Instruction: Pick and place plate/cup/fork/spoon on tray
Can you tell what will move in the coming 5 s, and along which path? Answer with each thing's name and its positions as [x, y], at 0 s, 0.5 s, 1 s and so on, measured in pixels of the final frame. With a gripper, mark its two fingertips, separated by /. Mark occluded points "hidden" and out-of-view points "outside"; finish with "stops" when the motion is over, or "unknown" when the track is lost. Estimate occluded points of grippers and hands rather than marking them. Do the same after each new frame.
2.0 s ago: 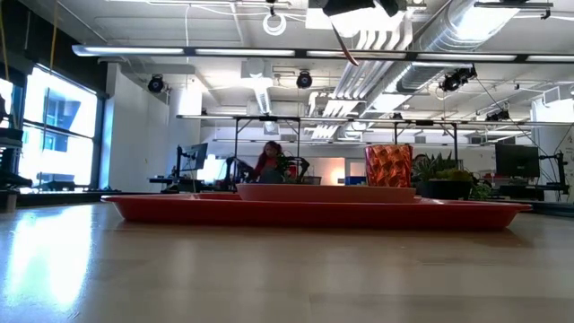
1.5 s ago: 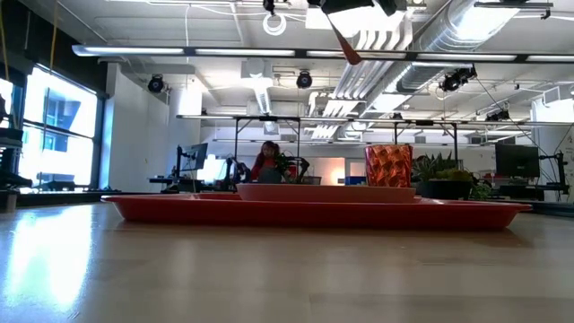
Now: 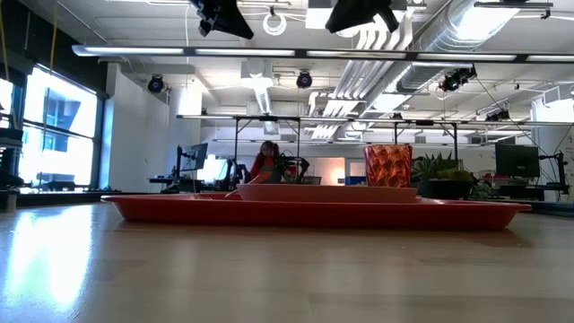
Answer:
orange plastic fork: [235, 188] [235, 188] [235, 188] [235, 188] [235, 188] [235, 188] [235, 188] [235, 188] [253, 188] [266, 133] [294, 76]
robot's left gripper: [252, 37]/[252, 37] outside [260, 26]/[262, 22] [219, 89]/[224, 86] [206, 94]/[211, 93] [197, 101]/[201, 100] [189, 101]/[193, 100] [189, 100]/[194, 98] [192, 97]/[197, 96] [196, 89]/[201, 86] [227, 56]/[231, 48]
robot's right gripper: [327, 26]/[330, 29] [321, 5]/[324, 11] [325, 66]/[332, 71] [271, 135]/[278, 139] [225, 172]/[235, 177] [227, 193]/[234, 195] [236, 164]/[237, 165] [232, 191]/[243, 195] [241, 196]/[242, 196] [259, 139]/[259, 139] [283, 77]/[283, 77]

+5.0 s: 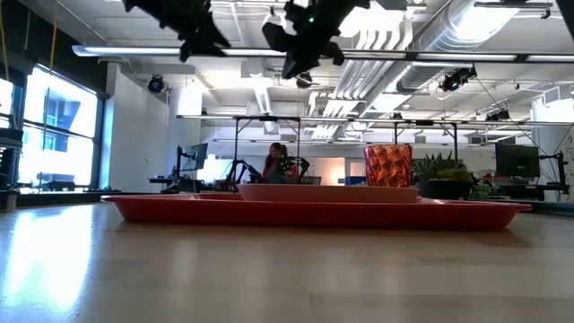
orange plastic fork: [294, 76] [299, 30] [290, 29] [281, 27] [250, 76] [208, 173] [208, 183] [208, 193] stops
robot's left gripper: [227, 56]/[231, 48] [273, 15]/[274, 5] outside [276, 19]/[276, 19] [244, 69]/[244, 69] [226, 162]/[226, 162] [215, 200]/[217, 198] [197, 177]/[203, 173] [181, 135]/[188, 132] [127, 132]/[135, 128] [56, 113]/[71, 105]
robot's right gripper: [283, 77]/[283, 77] [295, 33]/[295, 33] [293, 8]/[293, 8] [291, 12]/[297, 14] [299, 8]/[302, 9] [306, 5]/[309, 7] [306, 5]/[309, 7] [306, 1]/[309, 3] [313, 49]/[315, 50] [299, 60]/[299, 60] [331, 72]/[331, 72]

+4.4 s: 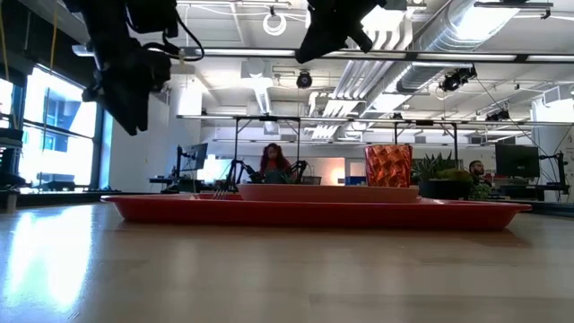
robot's left gripper: [136, 134]/[144, 131] [87, 116]/[99, 108] outside outside outside outside [188, 141]/[188, 140] [229, 167]/[230, 167] [231, 201]/[234, 199] [236, 144]/[243, 140] outside
robot's right gripper: [299, 59]/[299, 59] [322, 72]/[323, 72] [343, 56]/[344, 57] [336, 53]/[336, 53] [336, 51]/[336, 51] [340, 51]/[340, 51] [340, 53]/[340, 53] [357, 50]/[357, 50] [375, 53]/[375, 53] [383, 26]/[383, 26] outside

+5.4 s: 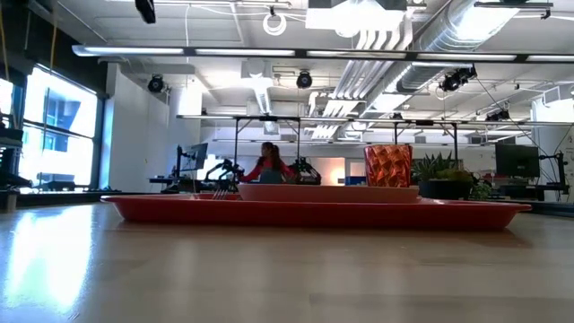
robot's left gripper: outside outside [184, 15]/[184, 15] [181, 18]/[181, 18] [177, 49]/[177, 49] [176, 47]/[176, 47] [176, 80]/[176, 80] [173, 68]/[173, 68] [172, 69]/[172, 69] [166, 107]/[166, 107] [166, 86]/[166, 85]
robot's right gripper: outside outside outside outside outside [468, 9]/[468, 9] [485, 12]/[485, 12] [482, 22]/[482, 22] [473, 42]/[473, 42] [459, 61]/[459, 61] [468, 46]/[468, 46]

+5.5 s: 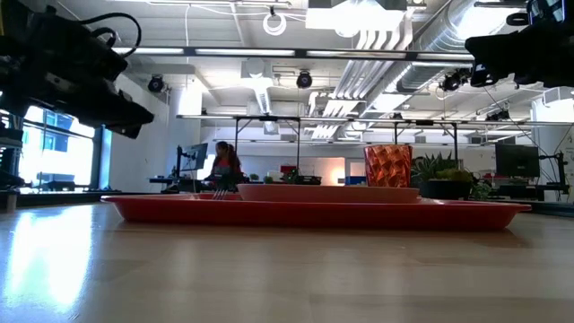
robot's left gripper: [155, 118]/[155, 118] [158, 60]/[158, 60] [162, 34]/[162, 34] [153, 53]/[153, 53] [147, 41]/[147, 41] [125, 47]/[125, 47] [148, 62]/[148, 62] [150, 83]/[150, 83] stops
robot's right gripper: [469, 45]/[469, 45] [476, 13]/[476, 13] [469, 18]/[469, 18] [469, 19]/[469, 19] [467, 26]/[467, 26] [464, 40]/[464, 40] [463, 48]/[463, 48] stops

